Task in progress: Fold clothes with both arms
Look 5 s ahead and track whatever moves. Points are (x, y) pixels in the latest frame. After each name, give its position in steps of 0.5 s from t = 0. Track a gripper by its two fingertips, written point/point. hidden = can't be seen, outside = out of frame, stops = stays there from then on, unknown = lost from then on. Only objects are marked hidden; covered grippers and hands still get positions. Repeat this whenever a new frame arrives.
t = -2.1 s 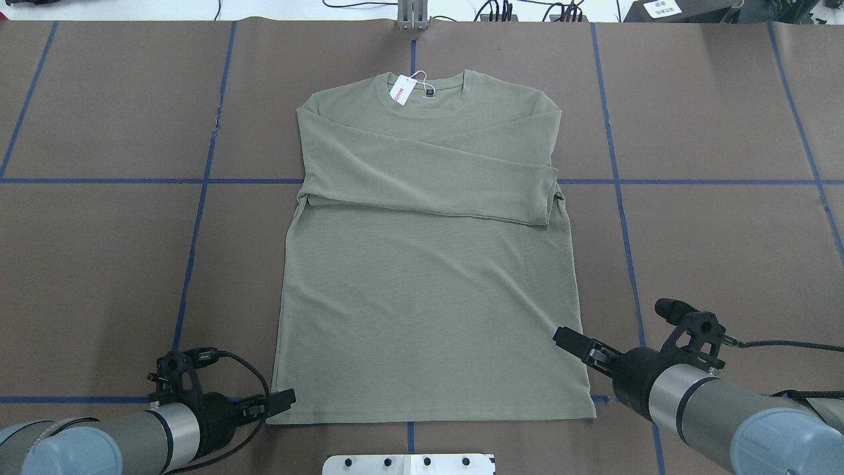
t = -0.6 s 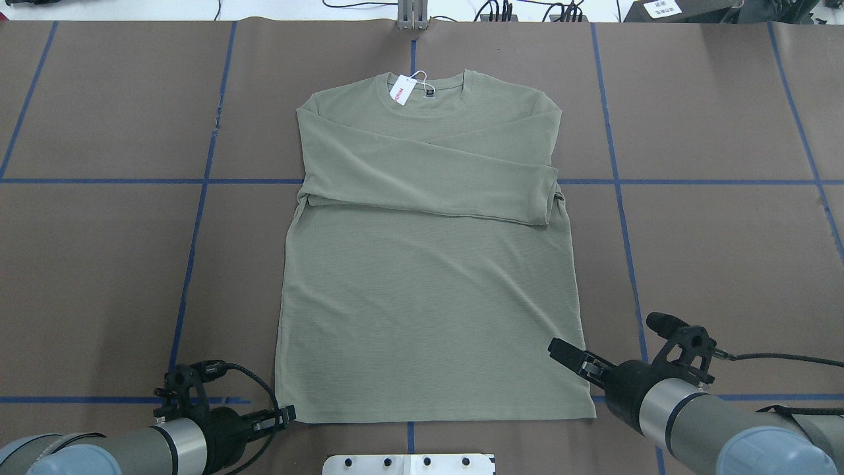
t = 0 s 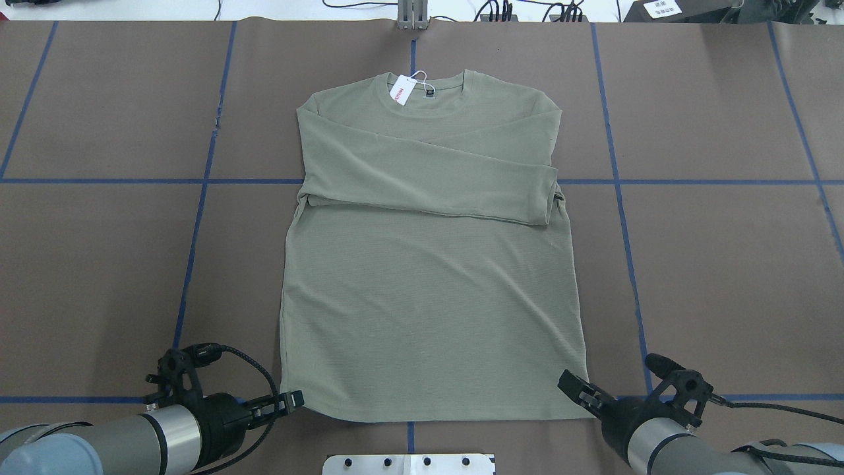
robot's left gripper: (301, 397)/(302, 396) (301, 395)/(302, 395) (301, 395)/(302, 395) (302, 395)/(303, 394) (302, 394)/(303, 394) (302, 395)/(303, 394) (302, 395)/(303, 394) (302, 394)/(303, 394) (302, 394)/(303, 394) (274, 427)/(275, 427) (290, 378)/(291, 378)
robot's right gripper: (563, 375)/(599, 397) (567, 390)/(603, 409) (570, 391)/(594, 403) (580, 393)/(584, 394) (586, 392)/(596, 396) (572, 393)/(616, 411) (553, 393)/(595, 411) (570, 392)/(582, 398) (592, 392)/(593, 393) (614, 411)/(616, 412) (592, 356)/(594, 357)

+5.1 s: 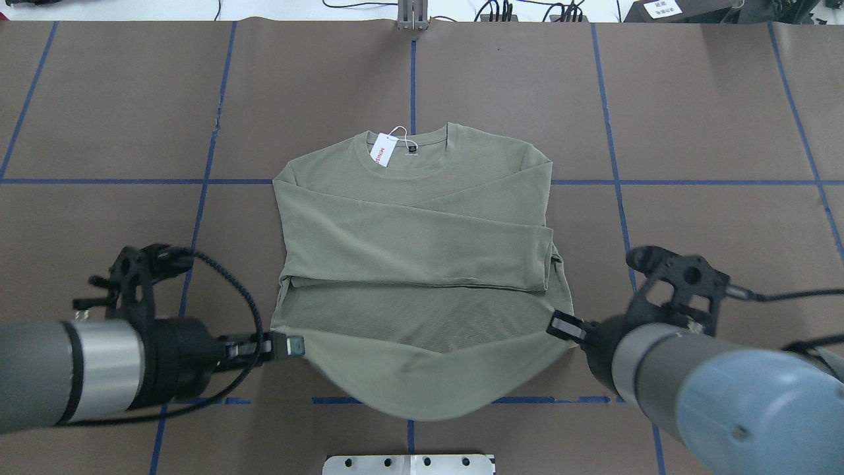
olive green long-sleeve shirt: (421, 265) (421, 237) (418, 226) (417, 224) (417, 222) (417, 222) (417, 222) (417, 222) (413, 219) (402, 211) (392, 203)
robot's left gripper: (299, 346)/(300, 346) (289, 212)/(290, 212) (281, 149)/(282, 148) (281, 148)/(282, 148) (286, 159)/(294, 159) (255, 171)/(299, 175) (241, 241)/(280, 242) (262, 284)/(297, 285) (275, 297)/(296, 297) (279, 297)/(280, 297) (239, 234)/(241, 234)
robot's right gripper: (578, 330)/(580, 331) (551, 225)/(553, 226) (548, 154)/(549, 155) (545, 133)/(546, 134) (544, 134)/(551, 137) (518, 132)/(562, 143) stops

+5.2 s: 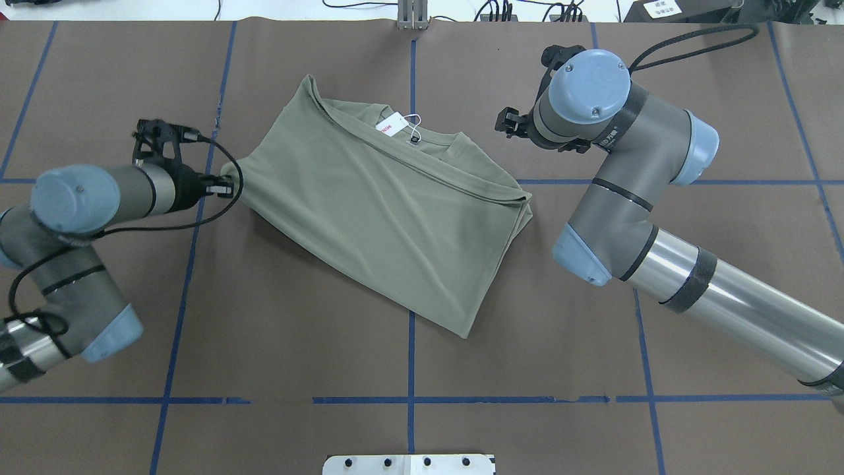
olive green long-sleeve shirt: (386, 199) (356, 170) (340, 160) (340, 160) (340, 160) (340, 160) (340, 160) (344, 165) (367, 196) (403, 236) (417, 255)
robot's left gripper: (229, 179)/(230, 179) (227, 92)/(228, 93) (220, 67)/(230, 70) (210, 82)/(251, 93) (215, 89)/(256, 99) (215, 94)/(256, 104) (213, 98)/(254, 108) (214, 103)/(255, 113) (221, 109)/(261, 118) stops
robot's right gripper: (509, 134)/(556, 147) (498, 139)/(545, 152) (479, 146)/(526, 161) (435, 151)/(477, 168) (431, 178)/(461, 188) (442, 190)/(464, 197) (448, 191)/(450, 192) (447, 191)/(448, 191) (467, 251)/(467, 252) (501, 319)/(502, 319) (503, 339)/(517, 341)

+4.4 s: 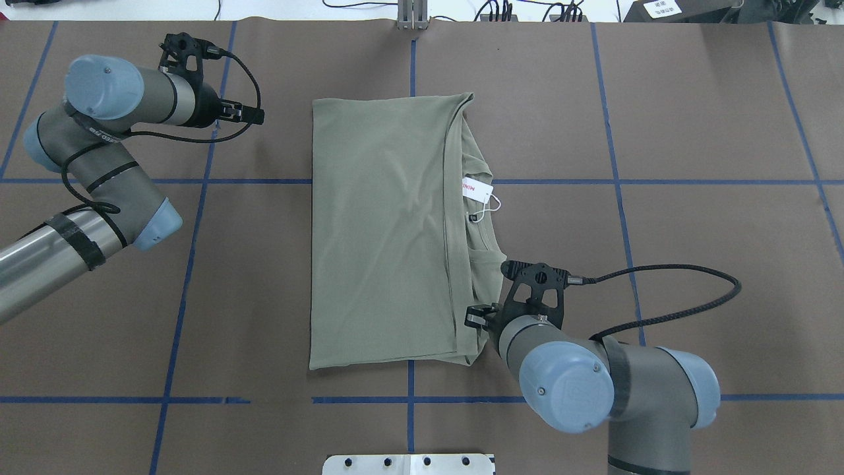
olive green long-sleeve shirt: (400, 232) (415, 252) (417, 255) (417, 255) (417, 255) (417, 255) (417, 255) (418, 255) (422, 259) stops
robot's left gripper: (223, 109)/(263, 118) (223, 109)/(263, 118) (225, 109)/(265, 117) (224, 112)/(264, 120) (224, 113)/(264, 121) (225, 114)/(265, 122) (226, 115)/(266, 123) (226, 115)/(266, 124) (226, 117)/(266, 125) (227, 120)/(267, 127) (249, 147)/(288, 148)
robot's right gripper: (494, 309)/(495, 309) (511, 339)/(513, 339) (467, 335)/(512, 338) (464, 358)/(514, 349) (473, 373)/(507, 363) (479, 376)/(497, 370) (486, 372)/(488, 371) (508, 369)/(509, 368) (519, 391)/(520, 391) (495, 391)/(526, 397) (466, 363)/(516, 376)

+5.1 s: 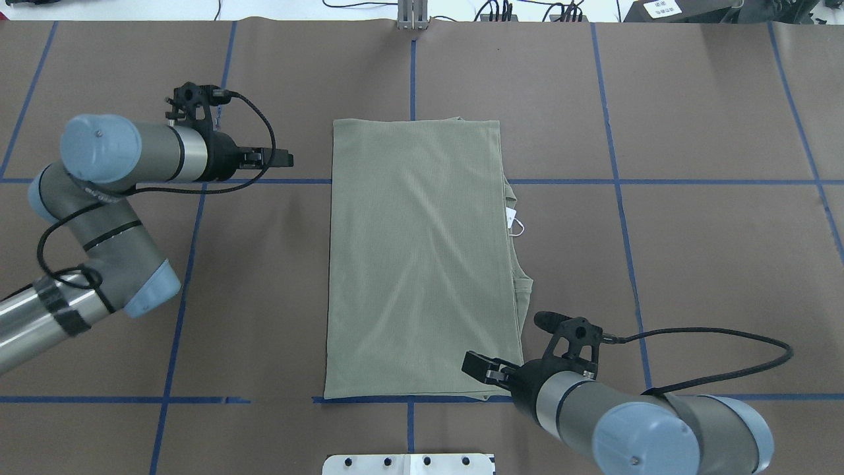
robot's left gripper: (253, 165)/(292, 165) (267, 280)/(309, 269) (299, 365)/(333, 336) (316, 388)/(345, 359) (325, 397)/(354, 369) (337, 390)/(355, 372) (349, 378)/(350, 377) stops
robot's right gripper: (471, 358)/(519, 372) (505, 336)/(547, 355) (515, 317)/(553, 342) (515, 313)/(553, 339) (516, 312)/(553, 339) (516, 311)/(553, 337) (513, 316)/(550, 344) (475, 346)/(514, 377) (459, 360)/(498, 391) (462, 360)/(499, 390) (472, 363)/(493, 380)

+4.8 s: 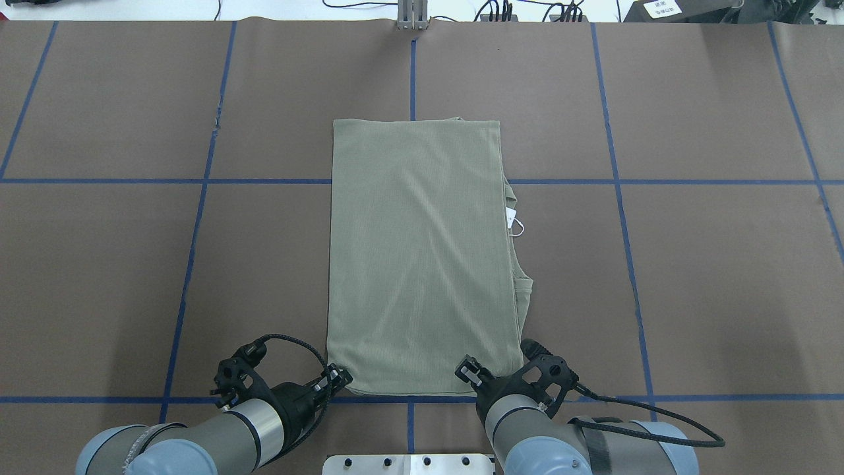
olive green long-sleeve shirt: (423, 260) (423, 260) (425, 273) (422, 296) (419, 295) (419, 279) (418, 276) (418, 272) (419, 268) stops
robot's left gripper: (348, 376)/(349, 375) (348, 377)/(349, 375) (350, 374)/(352, 373) (326, 397)/(328, 395) (356, 342)/(358, 341) (345, 257)/(347, 256) (340, 228)/(341, 227) (341, 223)/(343, 222) (345, 221)/(347, 221) (340, 212)/(342, 211) (331, 209)/(346, 205)
robot's right gripper: (468, 362)/(495, 384) (480, 365)/(483, 367) (479, 359)/(482, 361) (498, 381)/(501, 383) (493, 338)/(496, 340) (475, 282)/(477, 284) (478, 257)/(480, 258) (461, 232)/(463, 233) (459, 217)/(461, 219) (465, 211)/(468, 213) (459, 197)/(479, 211)

